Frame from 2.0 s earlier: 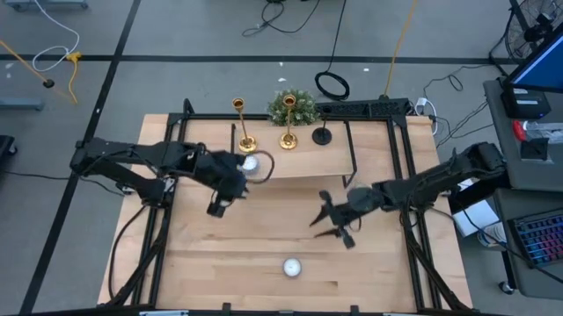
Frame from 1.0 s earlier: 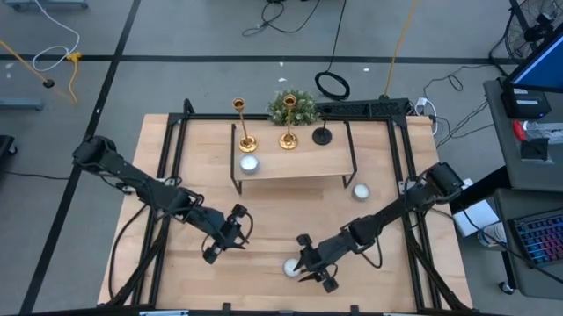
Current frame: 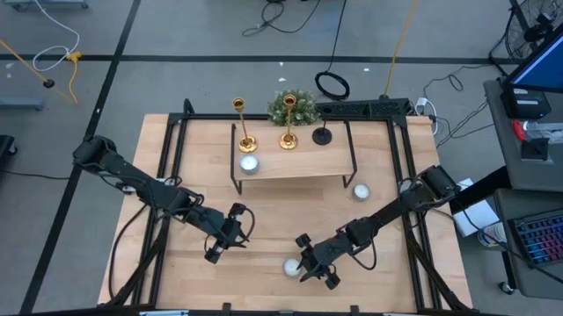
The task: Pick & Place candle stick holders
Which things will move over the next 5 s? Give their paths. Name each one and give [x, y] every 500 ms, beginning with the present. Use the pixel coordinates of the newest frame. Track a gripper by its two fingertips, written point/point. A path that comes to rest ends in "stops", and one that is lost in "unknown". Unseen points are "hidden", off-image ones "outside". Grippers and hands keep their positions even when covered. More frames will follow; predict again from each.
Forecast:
white tealight candle in glass holder: [292, 268] [295, 265] [295, 256] [291, 224] [289, 168] [294, 161] [293, 164] stops
robot's left gripper: [248, 241]/[246, 247] [248, 242]/[246, 247] [248, 241]/[245, 246] [249, 242]/[246, 247] [250, 240]/[248, 245] [249, 237]/[246, 242] [249, 235]/[247, 240] [249, 235]/[247, 240] [251, 232]/[249, 237] stops
robot's right gripper: [301, 277]/[297, 270] [300, 275]/[296, 270] [298, 269]/[298, 269] [285, 219]/[285, 219] [286, 174]/[286, 174] [289, 165]/[289, 165] [290, 169]/[290, 169] [285, 172]/[286, 165] [304, 174]/[304, 166] [343, 195]/[345, 186] [364, 201]/[367, 194]

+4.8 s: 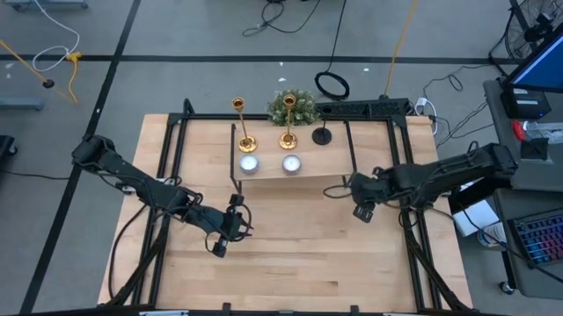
white tealight candle in glass holder: hidden hidden hidden hidden [348, 215] [344, 224] [345, 223] [347, 223] [342, 224] [324, 203] [321, 175]
robot's right gripper: [358, 200]/[362, 193] [359, 199]/[361, 191] [356, 202]/[358, 194] [355, 197]/[355, 197] [343, 215]/[343, 215] [339, 223]/[339, 218] [346, 216]/[347, 212] [348, 215]/[348, 211] [343, 215]/[343, 215] [323, 192]/[323, 192] [321, 160]/[321, 160]

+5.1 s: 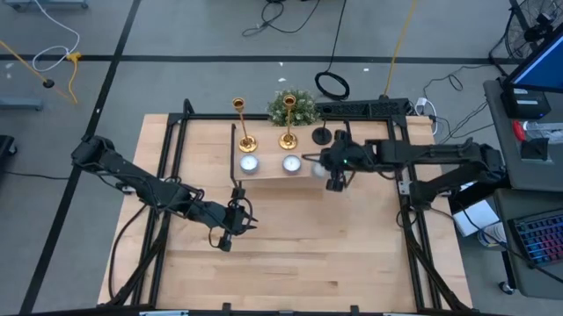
robot's left gripper: [257, 221]/[256, 226] [257, 221]/[256, 227] [257, 221]/[256, 227] [242, 194]/[242, 200] [223, 179]/[223, 185] [220, 178]/[220, 183] [216, 179]/[217, 184] [221, 192]/[221, 197] [223, 186]/[223, 191] [224, 185]/[224, 190] [219, 182]/[219, 187]
robot's right gripper: [320, 158]/[320, 158] [326, 154]/[327, 153] [324, 151]/[325, 145] [332, 151]/[333, 144] [345, 171]/[345, 166] [350, 181]/[350, 177] stops

